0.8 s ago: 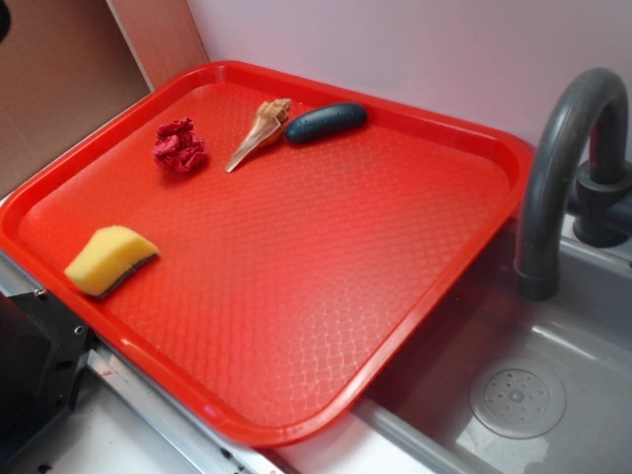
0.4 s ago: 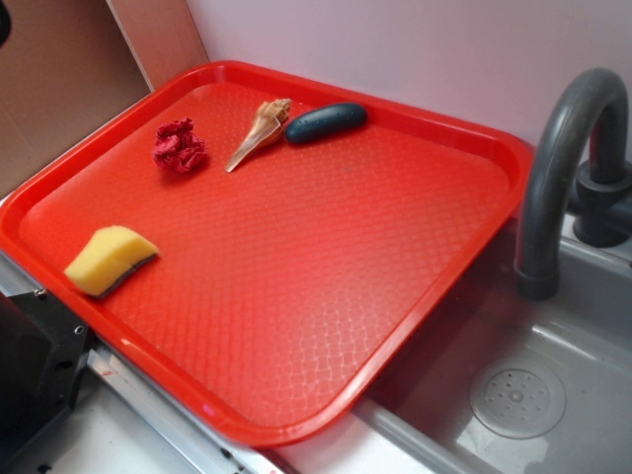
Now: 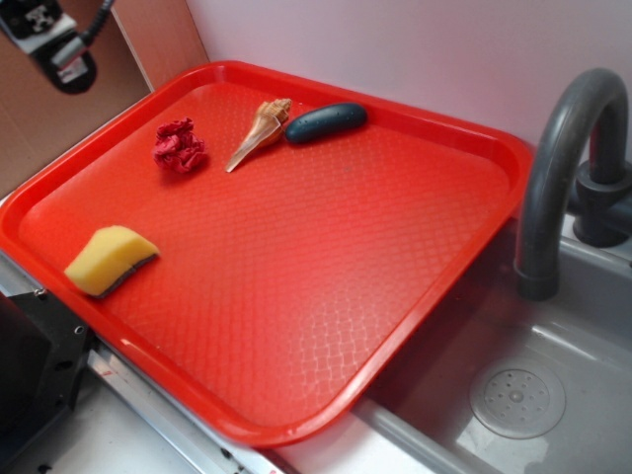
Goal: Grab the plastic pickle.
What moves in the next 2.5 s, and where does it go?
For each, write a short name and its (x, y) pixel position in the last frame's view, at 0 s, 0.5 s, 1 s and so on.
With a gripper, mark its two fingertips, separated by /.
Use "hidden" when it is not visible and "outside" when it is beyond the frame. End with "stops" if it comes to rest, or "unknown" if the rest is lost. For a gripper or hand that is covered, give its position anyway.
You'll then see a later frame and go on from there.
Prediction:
robot's right gripper: (54, 37)/(89, 72) (177, 37)/(202, 73) (276, 52)/(291, 86) (317, 99)/(324, 133) (327, 127)/(330, 163) (334, 138)/(339, 162)

